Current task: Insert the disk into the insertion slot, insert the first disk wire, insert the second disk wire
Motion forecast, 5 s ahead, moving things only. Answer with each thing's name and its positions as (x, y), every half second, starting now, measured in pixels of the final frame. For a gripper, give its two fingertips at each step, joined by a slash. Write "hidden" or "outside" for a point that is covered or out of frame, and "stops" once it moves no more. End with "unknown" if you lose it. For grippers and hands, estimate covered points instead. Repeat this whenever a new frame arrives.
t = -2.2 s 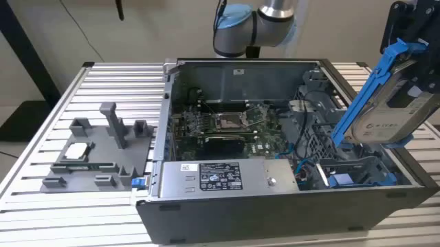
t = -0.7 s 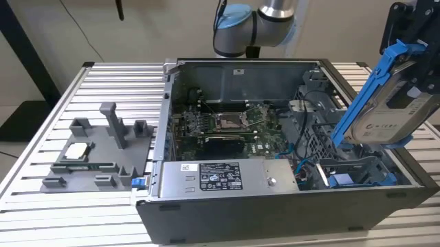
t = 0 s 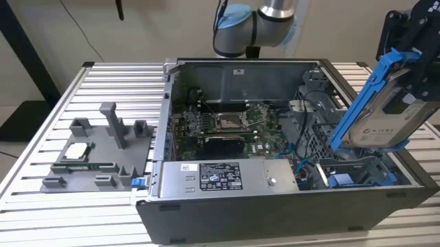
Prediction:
hard disk in blue caddy: (384, 106) (380, 112) (377, 117) (374, 121) (371, 125) (369, 128) (367, 130) (366, 133) (364, 135) stops
gripper: (380, 100)/(390, 111) (376, 105)/(387, 117) (373, 110)/(384, 122) (371, 115)/(380, 126) (368, 119)/(378, 130) (366, 122)/(375, 134) (364, 126)/(373, 137) (363, 128)/(371, 139) stops

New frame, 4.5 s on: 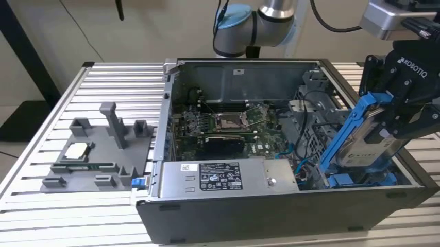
hard disk in blue caddy: (364, 137) (365, 138) (365, 139) (364, 141) (358, 144) (355, 146) (355, 148) (348, 170) (344, 180) stops
gripper: (363, 130)/(371, 141) (363, 131)/(372, 142) (365, 132)/(374, 143) (363, 134)/(371, 145) (355, 137)/(364, 148) (353, 139)/(361, 150) (353, 142)/(360, 153) (351, 141)/(361, 156) (353, 132)/(366, 150) (348, 125)/(359, 143) (344, 121)/(354, 138)

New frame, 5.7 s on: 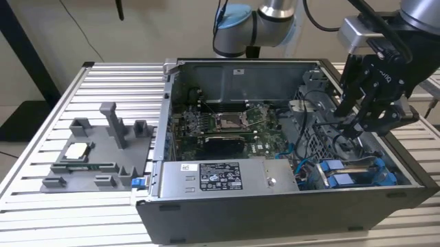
black disk power cable: (326, 126) (326, 126) (326, 126) (326, 126) (327, 127) (328, 128) (330, 130) (331, 131) (335, 131) stops
gripper: (340, 116)/(349, 133) (340, 118)/(349, 135) (343, 122)/(346, 129) (343, 124)/(345, 128) (343, 127)/(346, 131) (345, 132)/(347, 136) (349, 137)/(351, 142) (353, 142)/(356, 147) (359, 147)/(361, 151) (364, 148)/(367, 152) (365, 150)/(368, 155)

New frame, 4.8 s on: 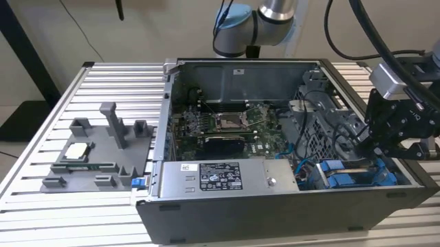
gripper: (365, 149)/(368, 154) (366, 150)/(369, 154) (366, 152)/(369, 157) (366, 154)/(368, 159) (365, 155)/(368, 160) (365, 156)/(368, 160) (365, 156)/(368, 161) (365, 157)/(367, 162) (362, 157)/(367, 165) (365, 150)/(373, 162) (372, 141)/(379, 153)

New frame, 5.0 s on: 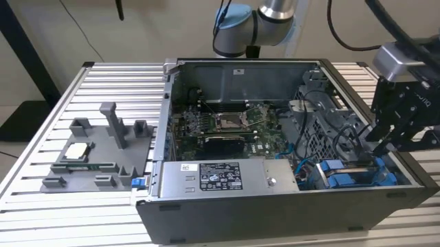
gripper: (372, 141)/(379, 153) (377, 133)/(385, 145) (380, 130)/(388, 142) (388, 129)/(397, 141) (387, 126)/(396, 138) (384, 123)/(392, 134) (385, 125)/(392, 136) (383, 128)/(387, 135) (385, 130)/(387, 133) (383, 126)/(385, 129) (372, 126)/(373, 129)

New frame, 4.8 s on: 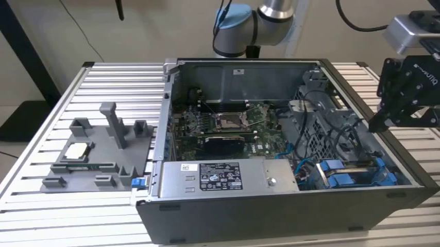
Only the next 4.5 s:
black disk data cable: (346, 132) (344, 133) (341, 134) (339, 134) (339, 136) (338, 137) (338, 139) stops
gripper: (376, 125)/(378, 128) (364, 126)/(366, 129) (354, 127)/(355, 130) (353, 131)/(355, 134) (355, 132)/(356, 135) (354, 134)/(356, 137) (356, 136)/(358, 139) (357, 139)/(359, 142) stops

